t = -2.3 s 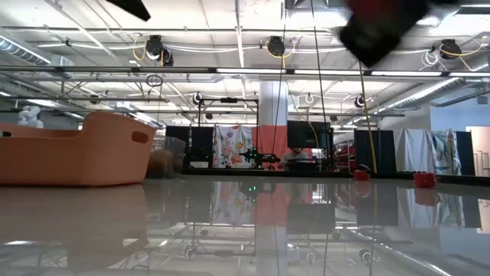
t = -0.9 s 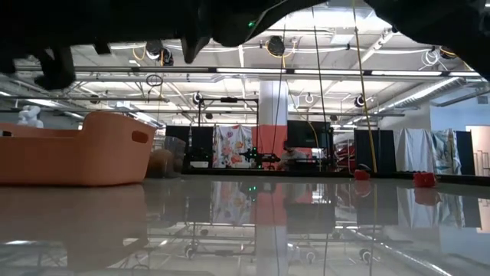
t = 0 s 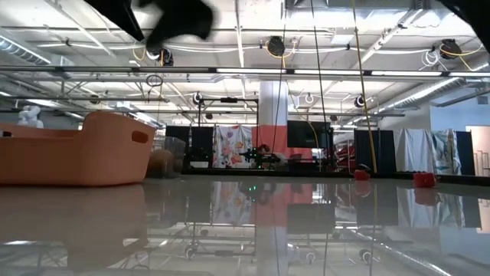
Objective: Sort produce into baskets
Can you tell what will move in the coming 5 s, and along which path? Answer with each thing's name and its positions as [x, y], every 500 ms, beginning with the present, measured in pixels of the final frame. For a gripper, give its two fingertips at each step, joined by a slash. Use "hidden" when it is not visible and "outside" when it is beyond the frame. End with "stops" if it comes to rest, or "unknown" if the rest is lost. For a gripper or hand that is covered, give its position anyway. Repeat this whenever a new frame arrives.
red toy block: [424, 179] [424, 179] [424, 179] [424, 179] [424, 179] [425, 180] [348, 110] [226, 34] hidden hidden hidden
robot's left gripper: [144, 41]/[137, 35] [147, 38]/[141, 30] [156, 73]/[148, 69] [181, 62]/[172, 49] [180, 63]/[172, 49] [180, 63]/[171, 49] [174, 67]/[163, 54] [155, 56]/[143, 44] [149, 70]/[138, 61] [146, 78]/[137, 74] [147, 80]/[140, 75]
robot's right gripper: [129, 9]/[138, 44] [354, 64]/[334, 76] [427, 106]/[421, 115] [411, 159]/[430, 162] [410, 180]/[432, 182] [419, 187]/[428, 187] [350, 147]/[355, 151] [238, 37]/[240, 48] outside outside outside

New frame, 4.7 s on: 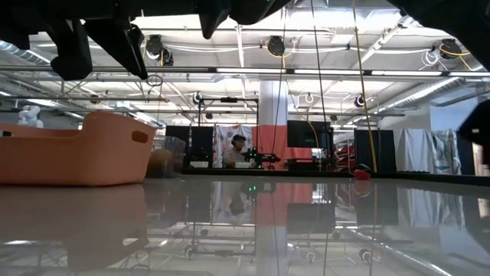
red toy block: [362, 175] [362, 175] [362, 175] [362, 175] [362, 175] [362, 175] [362, 175] [361, 175] [351, 171] [294, 132] [188, 45]
robot's left gripper: [147, 80]/[139, 75] [147, 80]/[140, 75] [148, 79]/[141, 74] [147, 80]/[140, 74] [153, 75]/[146, 69] [165, 70]/[159, 64] [170, 73]/[165, 69] [170, 73]/[165, 69] [171, 73]/[165, 69] [158, 72]/[150, 68] [138, 84]/[136, 79]
robot's right gripper: outside outside [105, 35]/[122, 63] [303, 98]/[297, 96] [378, 142]/[368, 138] [362, 151]/[355, 148] [365, 175]/[359, 172] [366, 182]/[360, 181] [357, 177]/[356, 176] [303, 150]/[303, 153] outside

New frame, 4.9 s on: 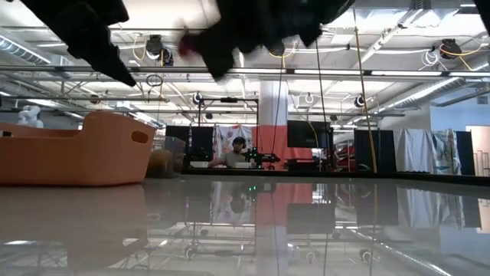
robot's left gripper: [134, 87]/[130, 83] [144, 75]/[145, 70] [144, 75]/[144, 70] [144, 75]/[144, 70] [143, 76]/[142, 71] [161, 48]/[157, 35] [163, 42]/[153, 30] [142, 50]/[132, 34] [138, 78]/[130, 61] [137, 79]/[130, 63] [137, 90]/[131, 75]
robot's right gripper: [188, 52]/[185, 58] outside outside outside outside [198, 32]/[194, 39] [261, 41]/[260, 45] [308, 61]/[307, 65] [341, 93]/[341, 93] [363, 109]/[363, 109] [368, 118]/[368, 118]

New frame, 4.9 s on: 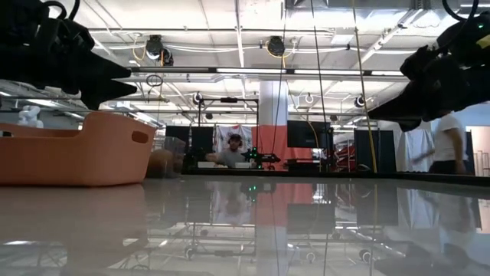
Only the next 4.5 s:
robot's left gripper: [137, 89]/[130, 74] [135, 98]/[130, 83] [134, 98]/[131, 89] stops

